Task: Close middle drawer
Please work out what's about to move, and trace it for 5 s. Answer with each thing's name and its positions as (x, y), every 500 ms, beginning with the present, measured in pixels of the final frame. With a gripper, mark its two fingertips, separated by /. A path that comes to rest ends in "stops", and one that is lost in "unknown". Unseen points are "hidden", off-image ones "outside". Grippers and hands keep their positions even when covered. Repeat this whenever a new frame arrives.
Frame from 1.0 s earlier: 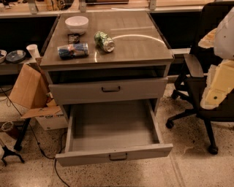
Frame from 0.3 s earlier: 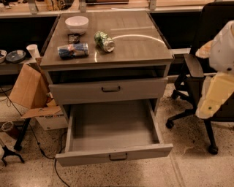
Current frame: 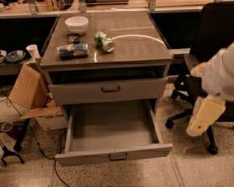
grey drawer with black handle: (114, 133) (114, 133) (114, 133) (114, 133) (114, 133) (114, 133) (114, 132) (114, 131) (114, 129) (113, 124) (112, 121)
robot gripper with yellow fingers: (191, 133)/(192, 73) (173, 160)/(179, 107) (163, 168)/(169, 122) (156, 166)/(162, 129) (149, 165)/(154, 135) (156, 161)/(155, 153) (155, 160)/(152, 156) (151, 158)/(148, 155) (147, 157)/(146, 153) (138, 151)/(137, 147) (129, 148)/(128, 141)

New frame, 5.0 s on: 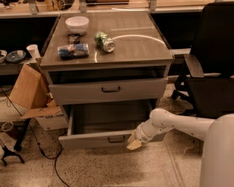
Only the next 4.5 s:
grey drawer with black handle: (112, 121) (112, 117) (111, 113) (111, 110) (111, 110) (111, 110) (111, 110) (111, 110) (111, 110) (110, 106)
robot gripper with yellow fingers: (129, 148)/(128, 141) (128, 146)/(130, 134) (127, 144)/(132, 126) (129, 141)/(135, 122) (139, 134)/(140, 125) (144, 129)/(142, 126) (142, 126)/(140, 123) (136, 129)/(137, 122) (131, 131)/(134, 121) (128, 137)/(139, 112)

